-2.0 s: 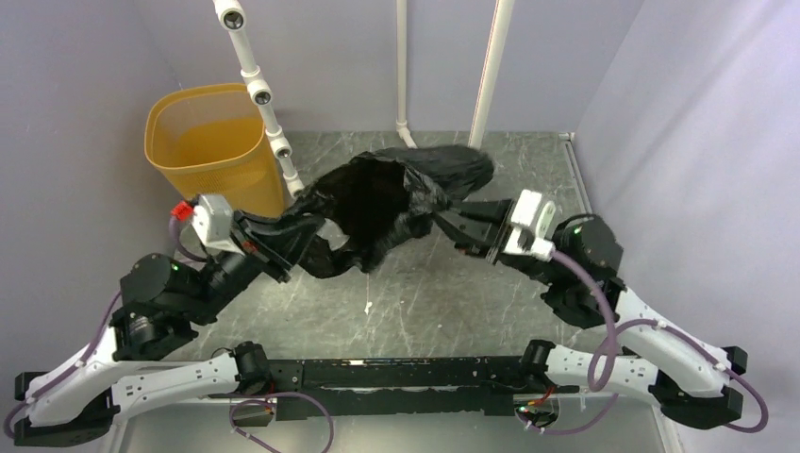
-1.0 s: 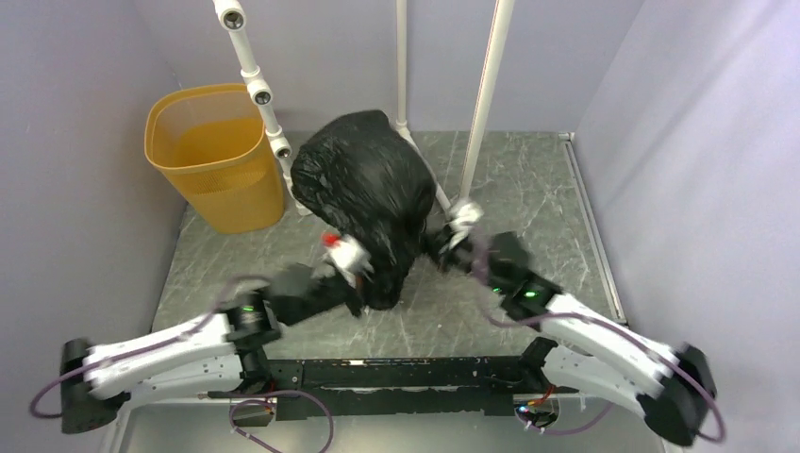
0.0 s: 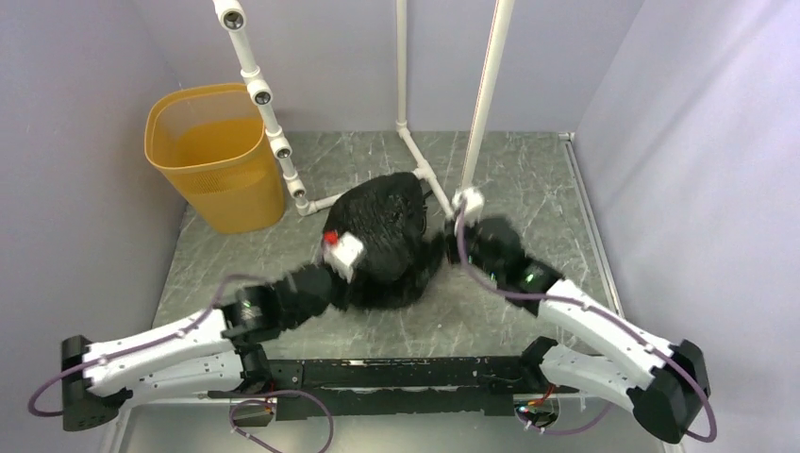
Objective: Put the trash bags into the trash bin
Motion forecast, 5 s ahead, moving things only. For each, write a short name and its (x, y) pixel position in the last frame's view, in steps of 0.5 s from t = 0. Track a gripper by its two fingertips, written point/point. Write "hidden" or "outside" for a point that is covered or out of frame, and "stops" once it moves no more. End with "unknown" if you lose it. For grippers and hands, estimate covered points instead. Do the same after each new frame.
black trash bag: (384, 240) (412, 186) (405, 206) (397, 227) (389, 245) (384, 245) (379, 243) (373, 221) (366, 212) (362, 228) (369, 238)
robot's left gripper: (360, 275)/(360, 275) (338, 214)/(338, 214) (336, 202)/(336, 202) (361, 211)/(361, 211) (356, 206)/(356, 206) (353, 204)/(353, 204) (348, 202)/(348, 202) (329, 208)/(329, 208) stops
robot's right gripper: (437, 236)/(437, 236) (430, 188)/(430, 188) (414, 157)/(415, 156) (379, 222)/(383, 218) (390, 241)/(388, 224) (394, 262)/(398, 241) (393, 275)/(392, 267) (370, 166)/(372, 163) (360, 212)/(362, 211) (369, 227)/(369, 218) (381, 283)/(384, 266)

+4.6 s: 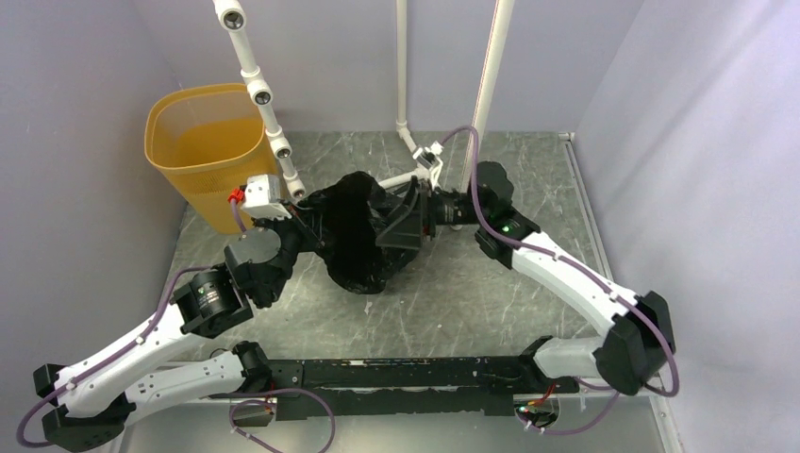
black trash bag: (361, 231) (371, 240) (366, 239) (382, 234) (391, 233) (387, 237) (383, 241) (394, 238) stops
robot's left gripper: (320, 206)/(320, 206) (327, 206)/(327, 206) (320, 207)/(320, 207) (335, 210)/(335, 210) (345, 212)/(345, 212) (341, 210)/(341, 210) (338, 209)/(338, 209) (368, 213)/(368, 213) (364, 210)/(364, 210) stops
robot's right gripper: (375, 240)/(377, 227) (376, 299)/(380, 281) (369, 278)/(369, 274) (365, 175)/(368, 171) (365, 222)/(370, 214) (372, 250)/(375, 238) (380, 268)/(380, 265) (370, 228)/(371, 227) (362, 231)/(363, 224) (348, 245)/(355, 230) (352, 235)/(352, 235)

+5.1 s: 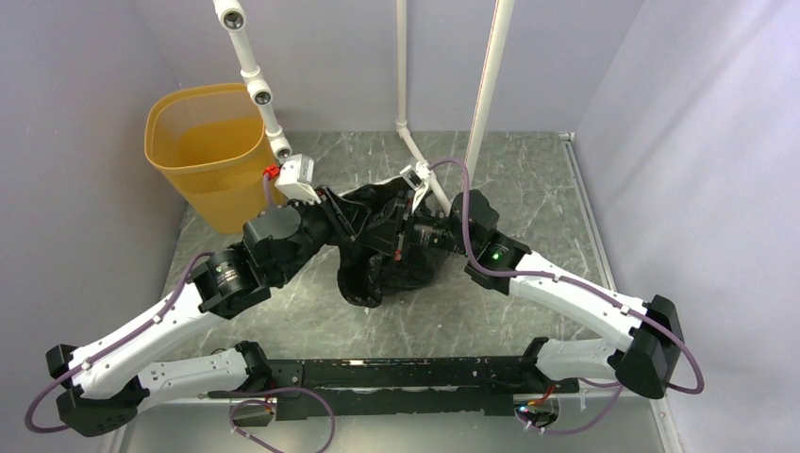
black trash bag: (391, 241) (402, 234) (407, 232) (410, 234) (411, 237) (411, 240) (410, 244) (409, 247) (419, 240) (433, 238) (445, 242)
robot's left gripper: (363, 206)/(370, 205) (336, 208)/(368, 215) (370, 222)/(389, 232) (386, 225)/(386, 226) (394, 235)/(394, 235) (398, 250)/(398, 250) (399, 258)/(399, 258) (386, 240)/(402, 260) (334, 214)/(370, 228) (277, 200)/(319, 202) (235, 171)/(279, 176)
robot's right gripper: (352, 235)/(352, 235) (379, 216)/(379, 216) (380, 210)/(380, 210) (379, 216)/(380, 216) (388, 216)/(393, 212) (387, 218)/(391, 213) (388, 218)/(390, 217) (394, 214)/(394, 214) (431, 206)/(431, 206) (474, 202)/(474, 202) (496, 199)/(496, 199)

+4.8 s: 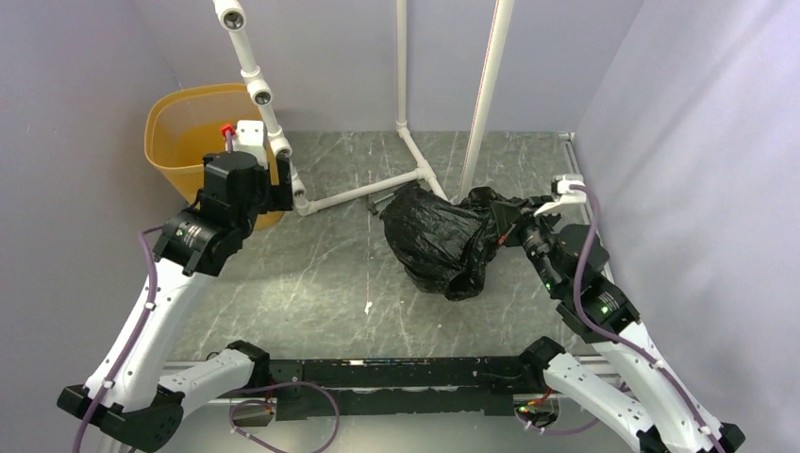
orange trash bin: (218, 158) (218, 158) (218, 158) (218, 158) (218, 158) (218, 158) (217, 159) (192, 167) (193, 177) (222, 195) (242, 214)
robot's left gripper: (240, 184)/(284, 185) (216, 158)/(260, 163) (155, 167)/(195, 147) (163, 165)/(200, 146) (185, 157)/(228, 163) (210, 153)/(245, 169) (216, 157)/(235, 168) (227, 166)/(227, 166) (232, 171)/(232, 171) (247, 187)/(247, 187) (263, 209)/(264, 210)
robot's right gripper: (494, 201)/(494, 201) (489, 202)/(489, 202) (493, 202)/(493, 202) (492, 203)/(492, 203) (485, 203)/(485, 203) (482, 204)/(482, 204) (476, 204)/(476, 204) (474, 204)/(475, 204) (473, 204)/(474, 204) stops

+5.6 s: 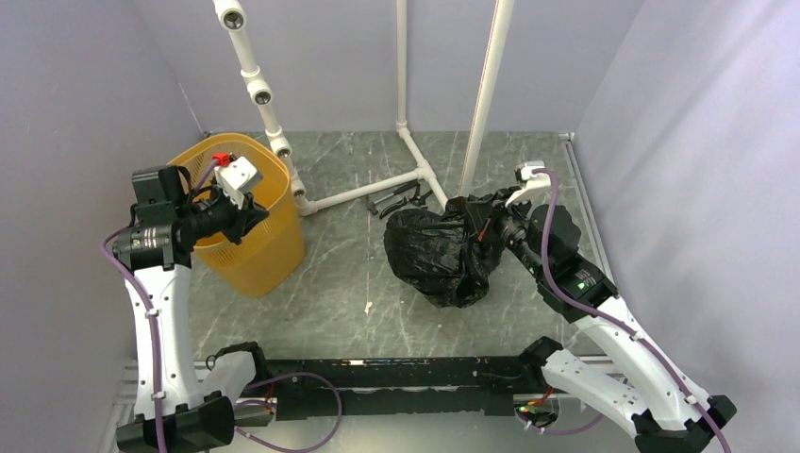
black trash bag: (444, 250) (444, 250) (444, 250) (444, 251) (443, 252) (443, 251) (454, 249) (479, 256) (504, 265) (527, 274) (490, 272)
orange trash bin: (239, 213) (255, 228) (281, 252) (290, 255) (289, 246) (322, 230) (346, 224) (369, 218) stops
robot's left gripper: (266, 211)/(268, 212) (276, 223)/(276, 223) (297, 252)/(297, 252) (305, 262)/(305, 262) (307, 259)/(307, 259) (350, 263)/(350, 263) (373, 244)/(373, 244) (389, 246)/(389, 246) (388, 247)/(388, 251) (368, 218)/(378, 252) (389, 204)/(399, 242)
robot's right gripper: (469, 202)/(469, 202) (470, 202)/(471, 202) (468, 203)/(468, 203) (470, 203)/(470, 203) (466, 204)/(466, 204) (462, 204)/(463, 204) (477, 202)/(478, 202) (500, 202)/(501, 202) (524, 207)/(525, 206) (505, 207)/(506, 207) (477, 238)/(478, 237)

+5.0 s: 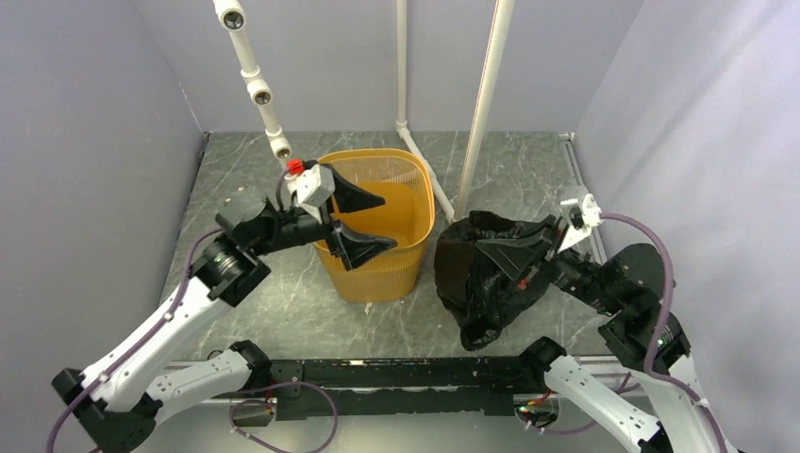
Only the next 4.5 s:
black trash bag: (490, 272) (490, 275) (534, 280) (536, 278) (533, 269) (527, 267) (520, 269) (516, 269) (512, 269) (508, 269)
robot's left gripper: (385, 201)/(396, 240) (447, 255)/(450, 300) (467, 291)/(474, 336) (483, 280)/(501, 319) (510, 290)/(510, 290) (505, 271)/(505, 271) (493, 279)/(493, 279) (490, 279)/(490, 279) (489, 286)/(489, 286) (489, 286)/(489, 286)
robot's right gripper: (476, 237)/(477, 236) (507, 225)/(508, 224) (525, 220)/(526, 219) (532, 220)/(533, 220) (524, 224)/(526, 223) (494, 226)/(521, 215) (502, 232)/(534, 220) (485, 229)/(515, 221) (488, 229)/(522, 224) (486, 226)/(492, 225)

